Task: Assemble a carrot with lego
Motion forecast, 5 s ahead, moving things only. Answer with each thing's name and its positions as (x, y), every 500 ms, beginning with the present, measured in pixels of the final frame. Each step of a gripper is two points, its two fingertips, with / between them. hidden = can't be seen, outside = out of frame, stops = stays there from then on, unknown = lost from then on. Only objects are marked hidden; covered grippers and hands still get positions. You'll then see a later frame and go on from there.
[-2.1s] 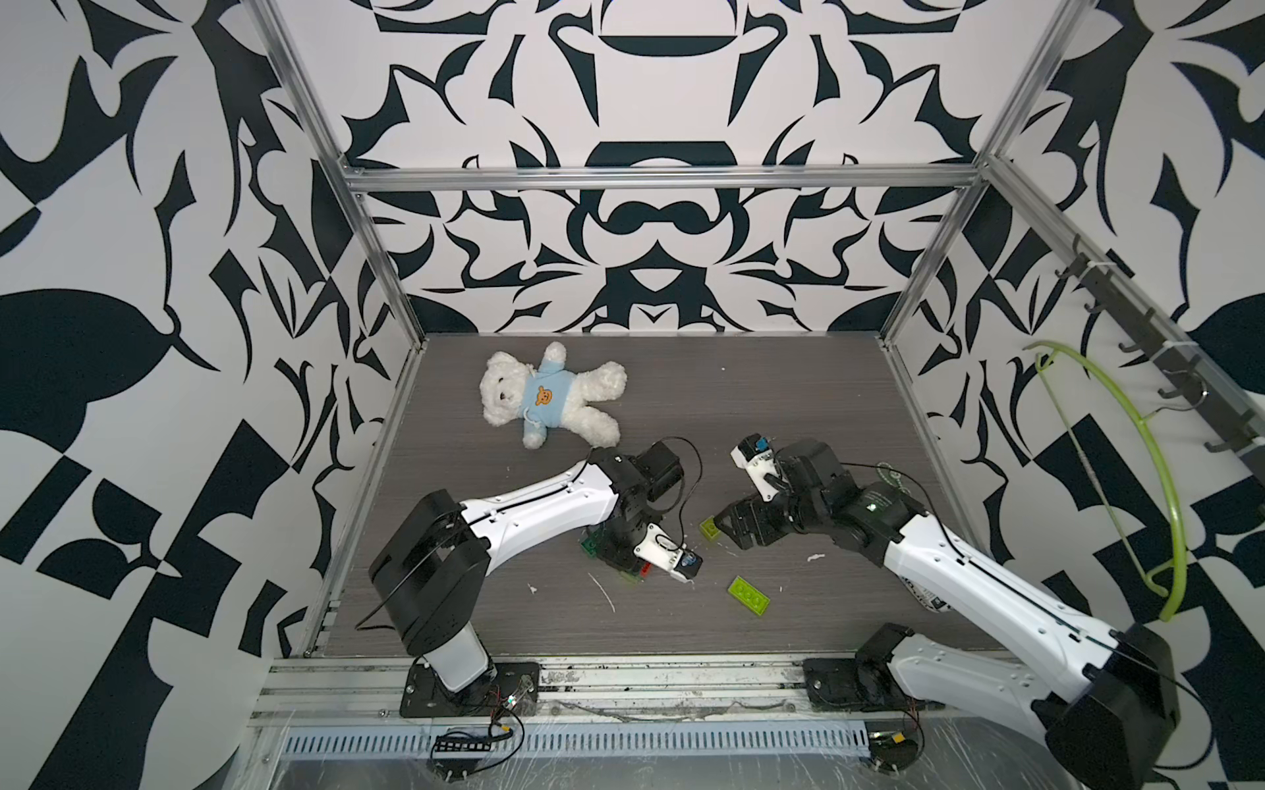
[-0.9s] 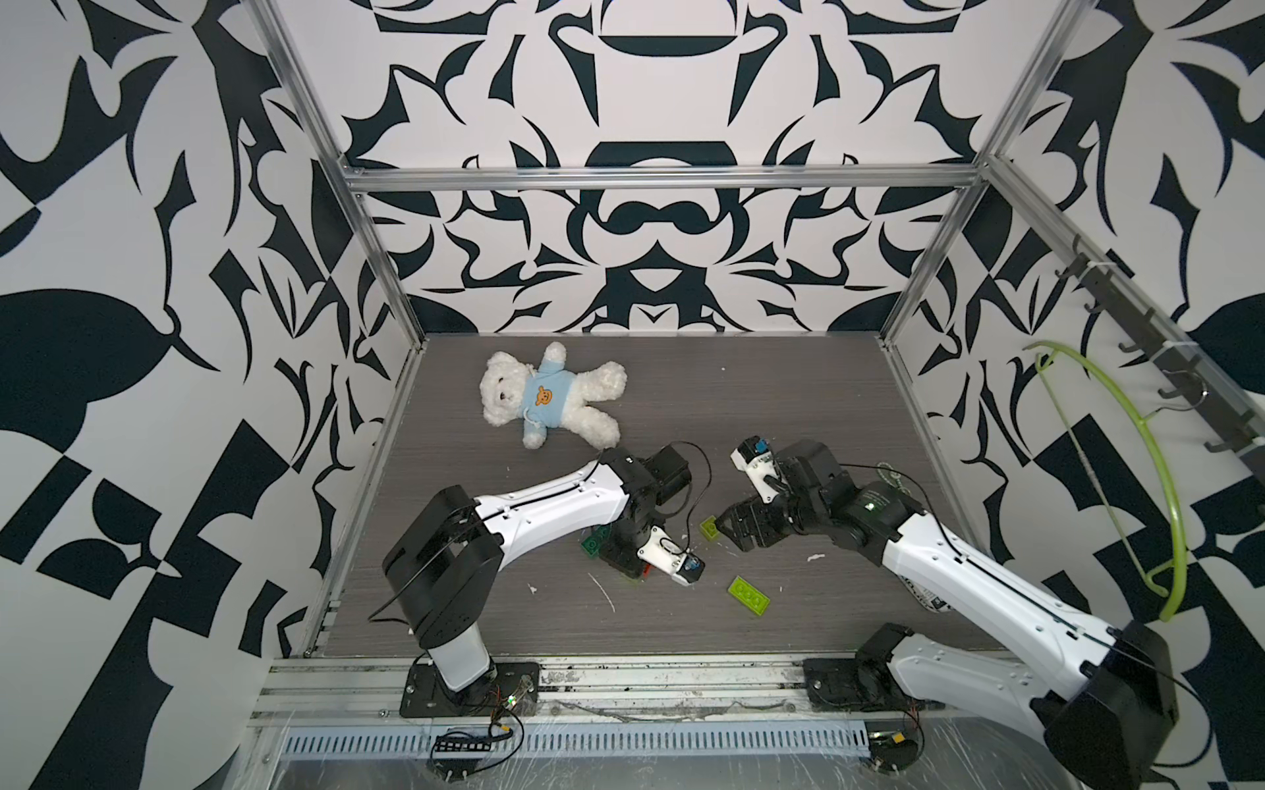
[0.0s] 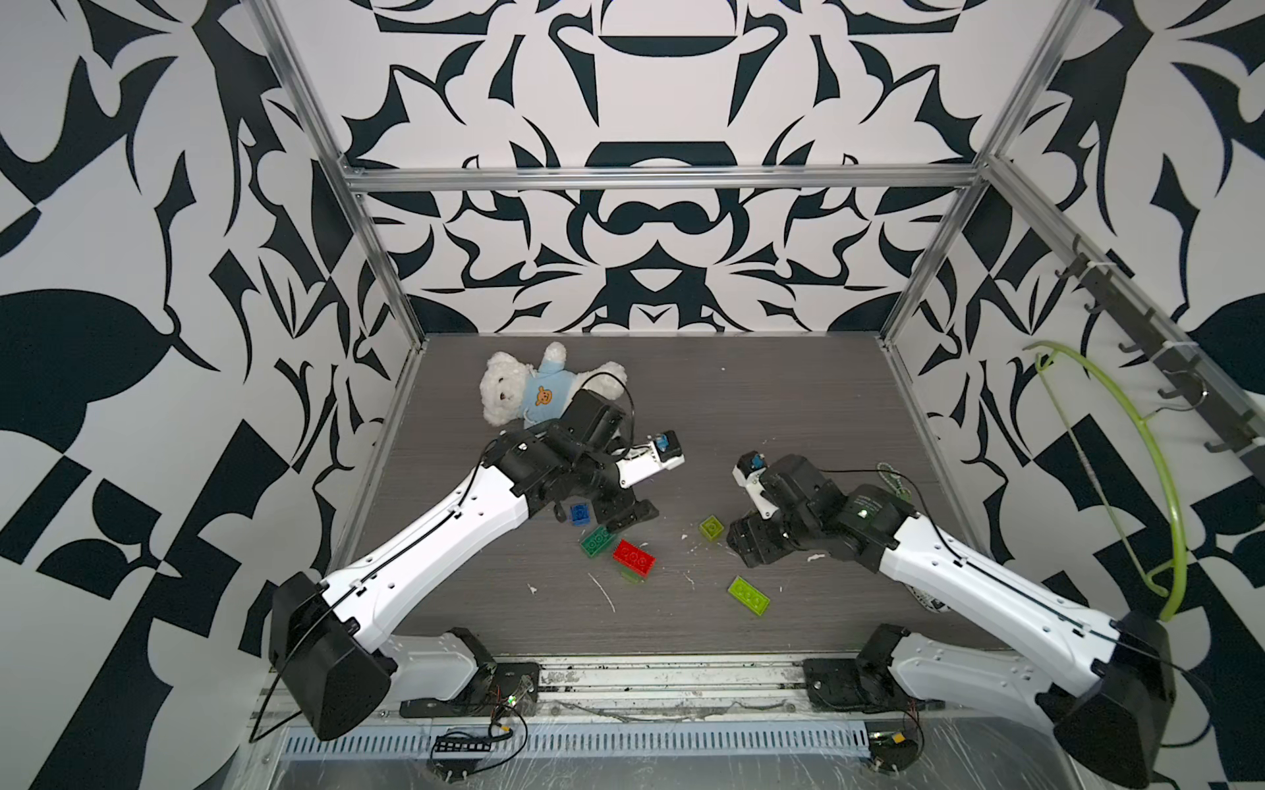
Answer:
dark green lego brick: (599, 539) (599, 539) (599, 539) (599, 539) (597, 539) hidden (632, 543) (638, 557) hidden hidden hidden
robot's left gripper: (639, 470)/(655, 514) (563, 519)/(599, 530) (568, 535)/(604, 544) (579, 536)/(609, 546) (593, 531)/(610, 537) (593, 497)/(609, 506) (631, 534)/(628, 556) (642, 546)/(630, 564) stops
robot's right gripper: (728, 538)/(763, 522) (704, 528)/(738, 512) (698, 529)/(731, 512) (698, 530)/(731, 513) (697, 530)/(731, 513) (697, 536)/(729, 519) (724, 513)/(757, 500) stops

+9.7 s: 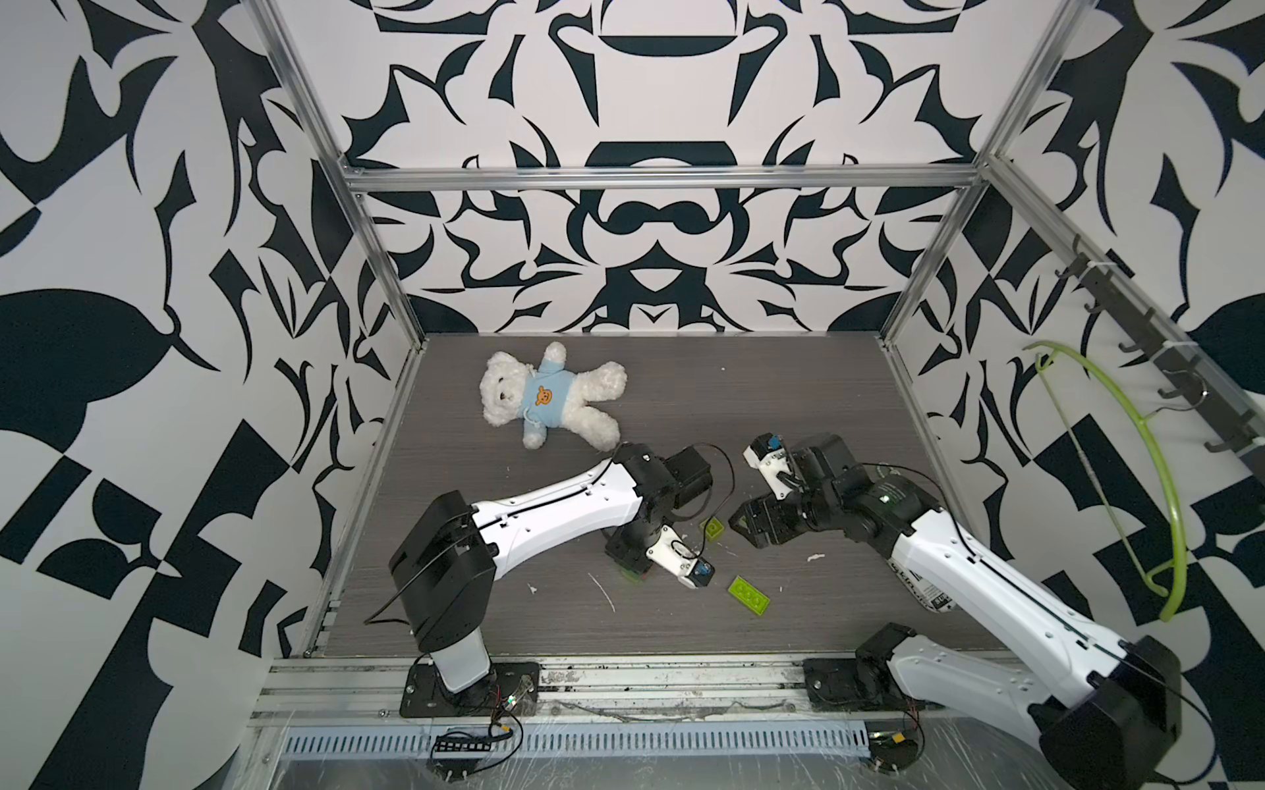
robot's left gripper: (646, 550)/(635, 567) (647, 551)/(636, 568) (646, 553)/(635, 570) (645, 555)/(634, 573) (648, 553)/(638, 571) (648, 554)/(638, 572) (653, 549)/(634, 580) (664, 521)/(650, 559) (621, 457)/(643, 486) (573, 458)/(609, 462) (571, 459)/(607, 459)
robot's right gripper: (732, 520)/(764, 507) (732, 522)/(764, 508) (732, 522)/(764, 509) (732, 522)/(764, 509) (732, 522)/(764, 509) (732, 522)/(764, 509) (732, 522)/(764, 509) (735, 522)/(767, 509) (721, 532)/(755, 520) (729, 579)/(768, 564) (725, 594)/(764, 577)

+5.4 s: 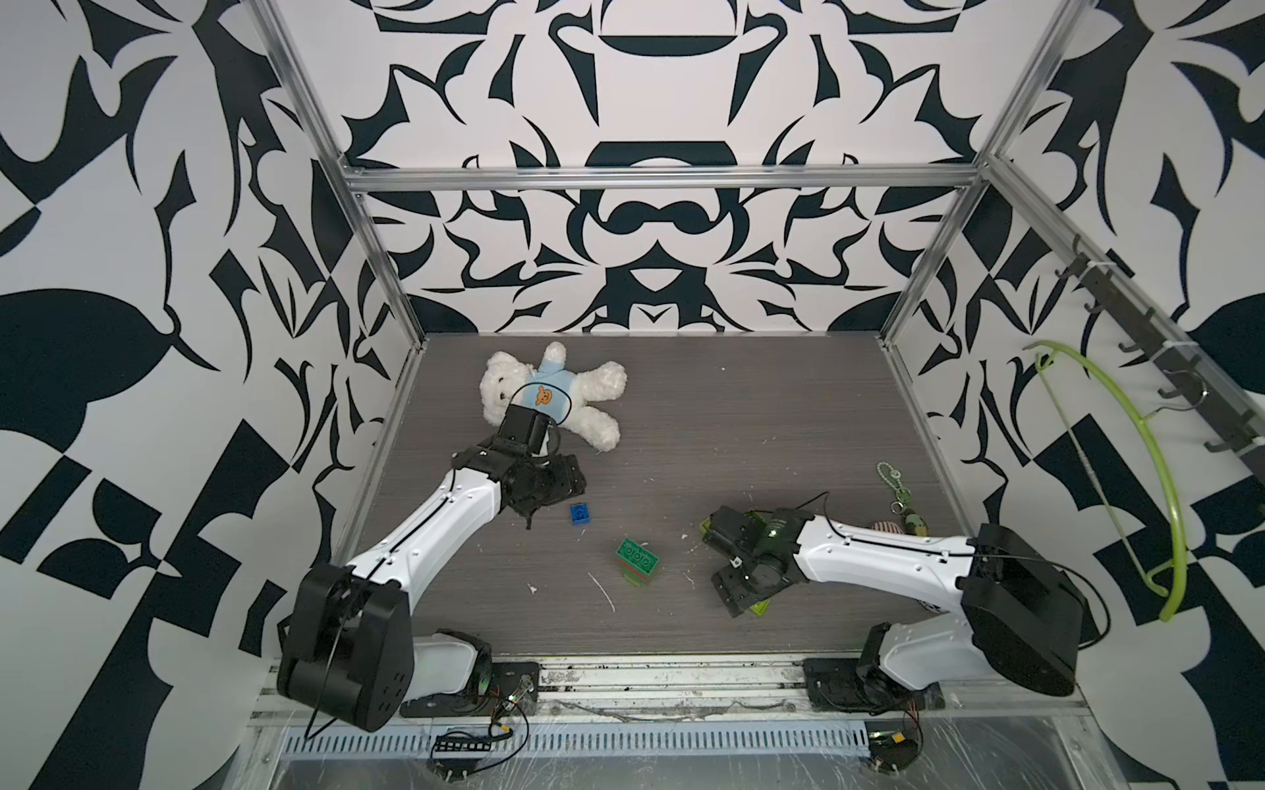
small blue lego brick: (579, 513) hidden (579, 513) (579, 513) hidden (626, 504) (648, 561) stops
robot's left gripper: (548, 496)/(585, 482) (559, 524)/(597, 513) (566, 514)/(596, 506) (573, 514)/(591, 511) (585, 472)/(602, 475) (622, 501)/(625, 523) (649, 547)/(637, 565) stops
robot's right gripper: (722, 600)/(757, 582) (722, 600)/(753, 584) (721, 600)/(752, 584) (720, 597)/(751, 581) (729, 542)/(760, 533) (737, 510)/(767, 502) stops

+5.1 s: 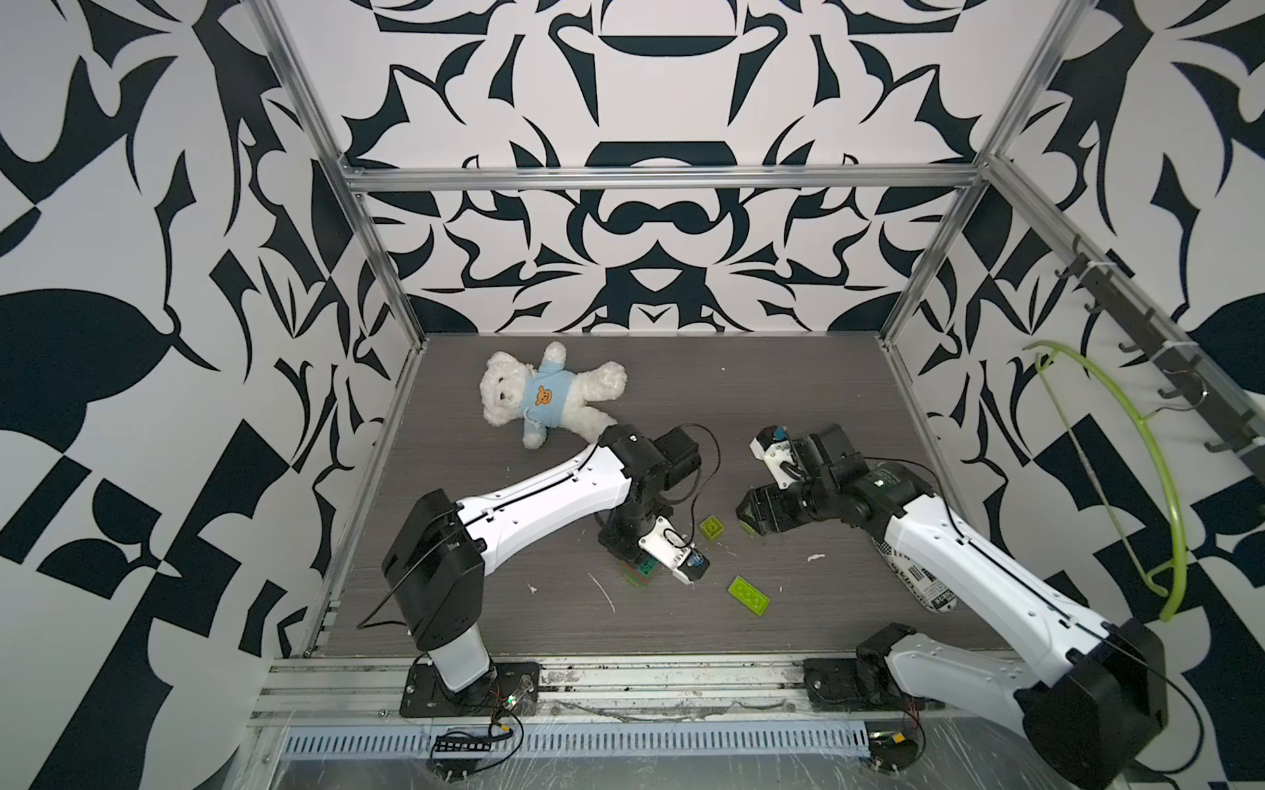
small blue lego brick: (644, 557) (644, 557) (644, 557) (644, 557) (644, 559) (644, 559) (644, 559) (642, 561) (638, 557) (631, 540) (617, 527)
robot's left gripper: (647, 549)/(634, 565) (647, 550)/(634, 566) (648, 551)/(635, 567) (648, 552)/(635, 567) (646, 550)/(632, 565) (648, 553)/(635, 568) (648, 553)/(634, 568) (646, 554)/(631, 568) (642, 556)/(627, 570) (634, 523)/(622, 541) (620, 515)/(610, 535)
robot's right gripper: (739, 510)/(768, 502) (739, 510)/(768, 502) (739, 510)/(768, 502) (738, 511)/(767, 502) (738, 511)/(767, 502) (738, 511)/(767, 502) (738, 511)/(767, 502) (738, 512)/(767, 503) (737, 512)/(766, 504) (685, 583)/(708, 550) (634, 605)/(662, 564)

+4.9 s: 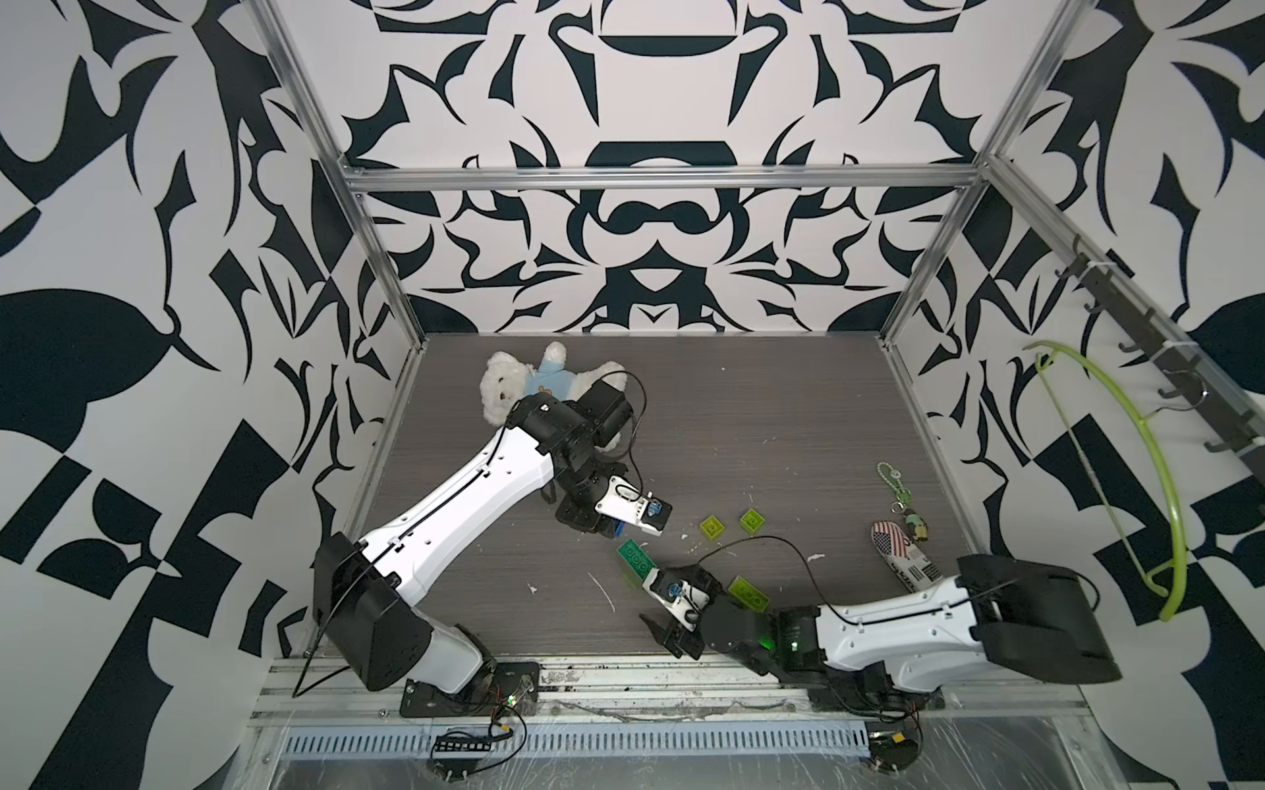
dark green lego brick: (636, 559) (636, 559) (636, 558) (636, 553) (635, 537) (636, 533) (641, 534) (645, 535) stops
small blue lego brick: (617, 527) (617, 528) (616, 530) (615, 534) (621, 527) (621, 525) (628, 529) (637, 533) (646, 533) stops
robot's left gripper: (620, 515)/(610, 534) (619, 516)/(609, 535) (617, 517)/(608, 537) (612, 523)/(604, 543) (616, 519)/(611, 539) (614, 517)/(610, 536) (615, 517)/(611, 536) (630, 523)/(626, 541) (643, 527)/(637, 544) stops
robot's right gripper: (641, 616)/(666, 574) (632, 579)/(658, 548) (636, 579)/(656, 550) (636, 571)/(648, 552) (634, 549)/(642, 532) (632, 559)/(642, 534) (640, 561)/(652, 533) stops

